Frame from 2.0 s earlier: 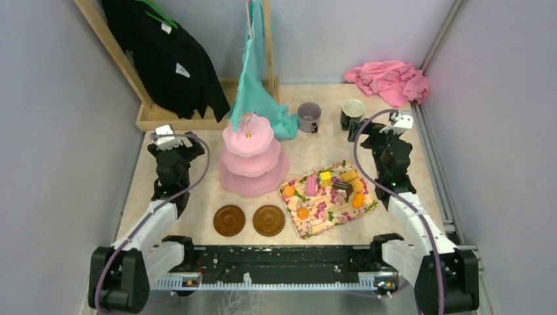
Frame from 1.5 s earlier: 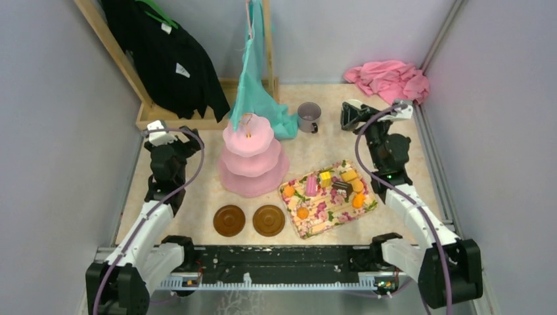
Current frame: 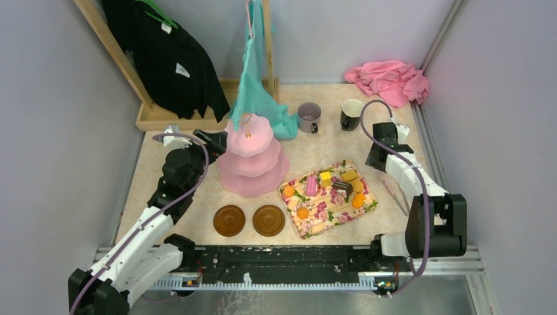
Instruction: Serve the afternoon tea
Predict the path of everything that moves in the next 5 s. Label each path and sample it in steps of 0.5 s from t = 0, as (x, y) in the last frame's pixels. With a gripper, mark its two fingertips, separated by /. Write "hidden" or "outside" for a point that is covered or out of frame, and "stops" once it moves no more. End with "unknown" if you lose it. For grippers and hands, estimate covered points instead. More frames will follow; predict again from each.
pink-tipped tongs: (397, 193) (397, 193) (397, 193) (395, 194) (384, 199) (386, 196) (384, 179) hidden hidden hidden hidden
robot's left gripper: (210, 143)/(225, 132) (205, 143)/(220, 131) (205, 143)/(219, 131) (205, 144)/(219, 132) (206, 145)/(221, 133) (209, 146)/(224, 134) (207, 147)/(222, 135) (189, 143)/(205, 129) (163, 129)/(179, 110) (152, 114)/(176, 97) (142, 106)/(166, 90)
robot's right gripper: (376, 165)/(391, 170) (373, 171)/(388, 176) (374, 172)/(388, 177) (378, 175)/(384, 177) (381, 177)/(383, 178) (390, 170)/(391, 170) (383, 145)/(384, 146) (337, 139)/(339, 138) (274, 182)/(275, 181) (240, 200)/(240, 198) (230, 214)/(230, 213)

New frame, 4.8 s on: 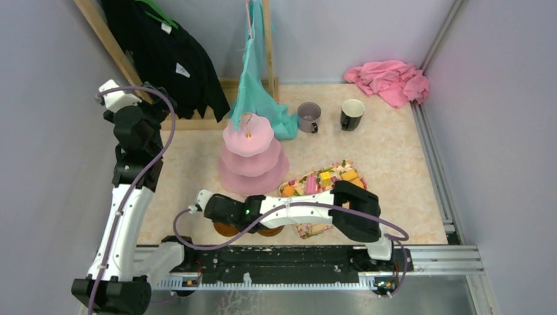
robot's left gripper: (139, 106)/(162, 89) (146, 108)/(168, 92) (148, 110)/(171, 93) (151, 108)/(173, 92) (160, 107)/(183, 93) (169, 107)/(192, 97) (170, 109)/(192, 99) stops
robot's right gripper: (234, 211)/(234, 210) (227, 217)/(228, 216) (227, 225)/(231, 211) (232, 217)/(238, 203) (263, 194)/(272, 185) (280, 191)/(287, 186) (278, 196)/(283, 193) (281, 201)/(285, 199) (283, 200)/(286, 199) (285, 202)/(285, 201) (289, 195)/(290, 195)

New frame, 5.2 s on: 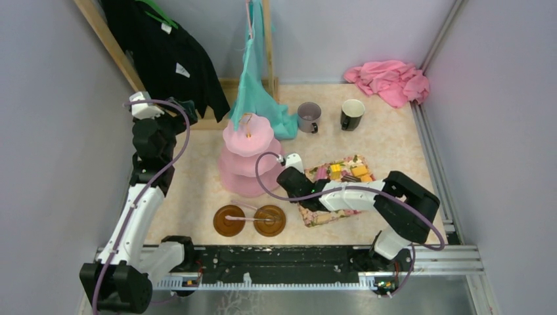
floral tray of pastries: (333, 191) (340, 181) (337, 170) (335, 164) stops
yellow cake piece: (335, 171) (342, 161) (341, 151) (338, 145) stops
robot's left gripper: (169, 113)/(190, 101) (169, 112)/(191, 101) (171, 113)/(192, 102) (172, 113)/(193, 101) (173, 113)/(194, 102) (182, 108)/(203, 100) (182, 110)/(203, 103) (184, 115)/(205, 107) stops
robot's right gripper: (294, 190)/(294, 189) (299, 176)/(300, 175) (298, 163)/(298, 163) (295, 159)/(297, 158) (293, 161)/(302, 157) (292, 169)/(302, 164) (277, 203)/(285, 194) (267, 222)/(274, 209) (266, 226)/(273, 213) (262, 224)/(268, 211) (260, 222)/(264, 212)

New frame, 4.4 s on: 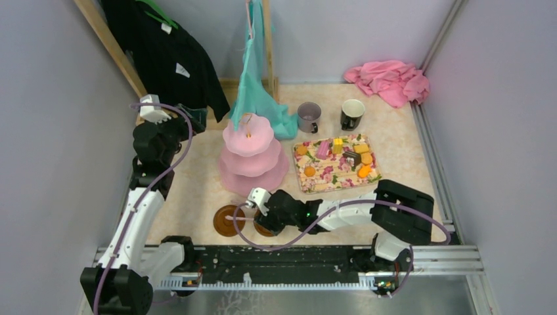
pink-tipped tongs: (250, 214) (249, 213) (249, 212) (255, 206) (263, 198) (299, 178) (327, 168) (337, 164) (339, 163) stops
robot's right gripper: (263, 224)/(269, 211) (260, 222)/(264, 211) (261, 219)/(263, 214) (262, 216)/(265, 212) (273, 205)/(276, 201) (304, 192)/(309, 190) (328, 185)/(334, 185) (336, 184)/(342, 184) (339, 183)/(345, 183) (339, 180)/(346, 180) (338, 177)/(345, 177)

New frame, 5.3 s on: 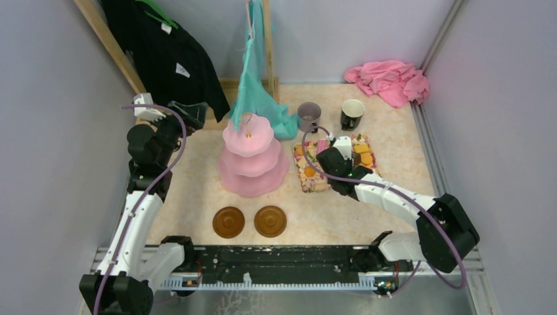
pink-tipped tongs: hidden hidden (340, 152) (338, 151) (319, 151) (301, 151) (289, 151) hidden hidden hidden hidden
yellow cake piece: hidden hidden (337, 141) (333, 138) (313, 134) (294, 134) (283, 135) hidden hidden hidden hidden
robot's right gripper: (336, 173)/(344, 173) (337, 172)/(343, 171) (337, 169)/(343, 169) (339, 166)/(345, 166) (321, 164)/(327, 163) (302, 164)/(308, 162) (290, 164)/(296, 162) (283, 165)/(288, 163) (279, 166)/(284, 164) stops

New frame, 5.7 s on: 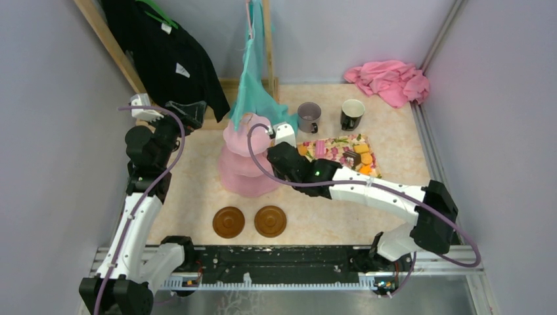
robot's right gripper: (276, 164)/(284, 161) (279, 160)/(285, 158) (282, 160)/(287, 158) (282, 156)/(287, 154) (277, 154)/(282, 152) (276, 150)/(281, 148) (276, 148)/(281, 146) (277, 150)/(282, 148) (283, 147)/(288, 145) (285, 141)/(290, 139) (280, 141)/(284, 139)

